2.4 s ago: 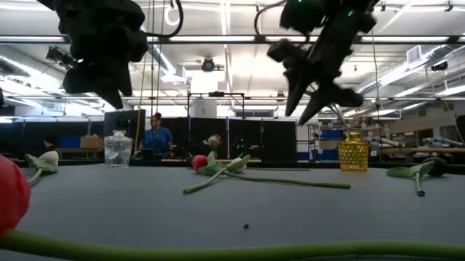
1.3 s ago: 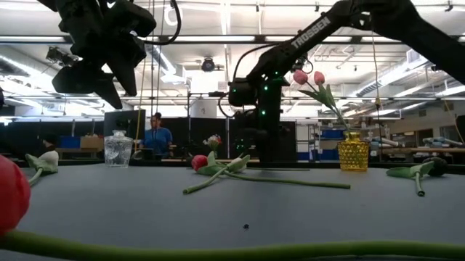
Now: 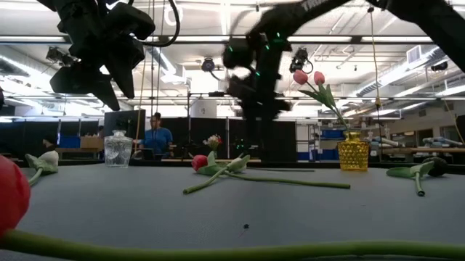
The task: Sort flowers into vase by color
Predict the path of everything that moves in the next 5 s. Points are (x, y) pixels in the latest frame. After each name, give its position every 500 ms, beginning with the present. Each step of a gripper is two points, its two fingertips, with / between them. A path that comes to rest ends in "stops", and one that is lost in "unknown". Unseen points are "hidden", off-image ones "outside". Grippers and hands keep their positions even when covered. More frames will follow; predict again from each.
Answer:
red tulip with leaves: (251, 178) (251, 178) (243, 173) (272, 179) (259, 176) (251, 175) (251, 175) (229, 150) (221, 46) hidden hidden
white tulip: (222, 172) (222, 172) (224, 175) (251, 175) (257, 176) (262, 176) (262, 176) (248, 158) (275, 167) (285, 172) (289, 174)
robot's left gripper: (117, 110)/(131, 98) (105, 111)/(117, 100) (102, 110)/(114, 99) (102, 110)/(114, 98) (103, 103)/(113, 90) (111, 81)/(119, 67) (108, 81)/(117, 66) (111, 82)/(118, 68) (133, 72)/(138, 57) (172, 22)/(172, 2) outside
robot's right gripper: (247, 137)/(258, 139) (199, 132)/(214, 137) (209, 169)/(225, 175) (229, 154)/(236, 158) (248, 92)/(258, 100) (212, 133)/(224, 138) (219, 187)/(229, 184) (217, 153)/(218, 153) (216, 46)/(217, 47) outside outside

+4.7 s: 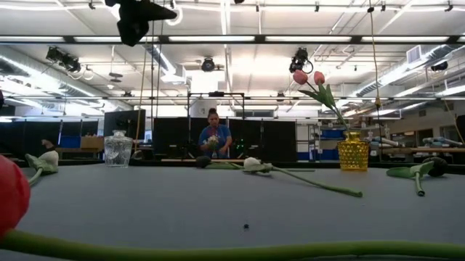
red tulip with leaves: hidden hidden hidden hidden hidden hidden hidden hidden (187, 9) (328, 25) (342, 55)
robot's left gripper: (175, 16)/outside outside outside outside outside outside outside outside (185, 42)/(184, 35) (173, 70)/(175, 60) (173, 77)/(177, 69)
robot's right gripper: outside outside outside outside outside outside outside outside outside (303, 27)/(303, 27) (343, 55)/(343, 55)

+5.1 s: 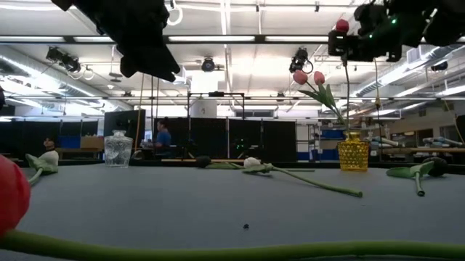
red tulip with leaves: (345, 62) (349, 65) (342, 81) (338, 93) (336, 100) (336, 100) (336, 100) hidden hidden hidden (336, 100)
red tulip with bare stem: (196, 245) (196, 245) (196, 245) (196, 245) (196, 245) (196, 245) (196, 245) (197, 244) (198, 242) (202, 228) (262, 115)
robot's left gripper: (174, 79)/(178, 71) (175, 83)/(180, 75) (175, 87)/(181, 80) (134, 112)/(143, 106) (91, 126)/(101, 117) (92, 126)/(107, 116) (126, 85)/(127, 65) (119, 79)/(110, 60) (116, 82)/(109, 62) (107, 93)/(101, 75) (126, 98)/(128, 82)
robot's right gripper: (341, 58)/(342, 58) (344, 60)/(345, 60) (338, 77)/(339, 77) (337, 102)/(346, 103) (343, 110)/(355, 116) (324, 110)/(331, 118) (278, 90)/(284, 101) (275, 125)/(266, 136) (310, 233)/(287, 223) (305, 258)/(301, 255) (280, 126)/(280, 126)

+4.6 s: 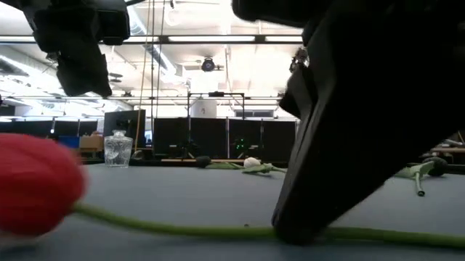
red tulip with bare stem: (203, 222) (276, 88) (273, 24) (261, 12) (246, 15) (255, 47) (290, 63) (359, 42) (355, 66) (344, 81) (341, 95)
robot's left gripper: (108, 94)/(104, 76) (136, 94)/(139, 77) (202, 21)/(202, 2) (210, 1)/outside outside outside (208, 36)/(209, 15) (204, 53)/(208, 33) (203, 61)/(209, 43) (200, 67)/(207, 49) (198, 69)/(206, 53)
robot's right gripper: (288, 241)/(287, 240) (265, 96)/(265, 96) (239, 15)/(239, 15) (223, 8)/(223, 8) (203, 8)/(213, 23) (198, 11)/(199, 15) (272, 31)/(272, 31) (353, 28)/(354, 28) (352, 48)/(352, 48) (340, 61)/(341, 61) (336, 89)/(342, 88)

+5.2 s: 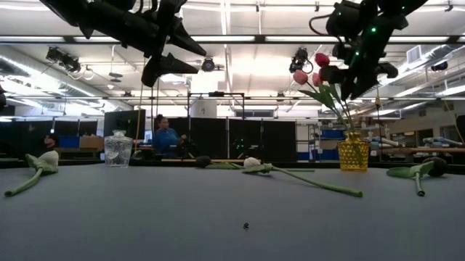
white tulip: (289, 174) (289, 174) (289, 174) (289, 174) (288, 174) (286, 173) (284, 173) (269, 174) stops
red tulip with bare stem: (339, 100) (329, 102) stops
black tulip: (420, 172) (420, 172) (420, 172) (420, 172) (419, 172) (417, 171) (415, 170) (372, 108) (269, 36) (232, 14) (221, 15)
robot's left gripper: (198, 71)/(205, 54) (185, 88)/(194, 71) (169, 87)/(177, 66) (157, 83)/(161, 59) (150, 80)/(152, 53) (148, 87)/(152, 64) (147, 90)/(151, 69) (156, 81)/(155, 62) (192, 27)/(188, 13) (214, 8)/(210, 9) (226, 19)/(224, 21)
robot's right gripper: (343, 101)/(351, 100) (353, 99)/(365, 103) (363, 104)/(378, 108) (396, 136)/(409, 137) (436, 150)/(414, 149) (437, 175)/(413, 174) (432, 182)/(429, 182) (375, 114)/(375, 116) (239, 15)/(240, 17) outside/(229, 2) outside

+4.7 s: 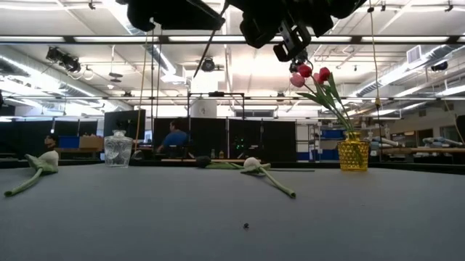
black tulip: (225, 10) (218, 17) (212, 25) (201, 32) (184, 39) (162, 54) (137, 65) (132, 70) (127, 65) (120, 59) (112, 60)
robot's left gripper: (223, 22)/(220, 26) (223, 26)/(221, 27) (219, 34)/(219, 34) (212, 16)/(211, 16) (191, 36)/(191, 36) (164, 66)/(164, 66) (137, 74)/(137, 74) (134, 78)/(134, 78) (131, 75)/(131, 75) (121, 72)/(121, 72) (112, 63)/(112, 63)
robot's right gripper: outside outside/(225, 3) (219, 1)/(222, 14) outside outside/(236, 5) outside/(230, 21) (227, 5)/(227, 27) (229, 11)/(229, 32) (230, 11)/(229, 31) (230, 18)/(230, 36) (234, 26)/(234, 42)

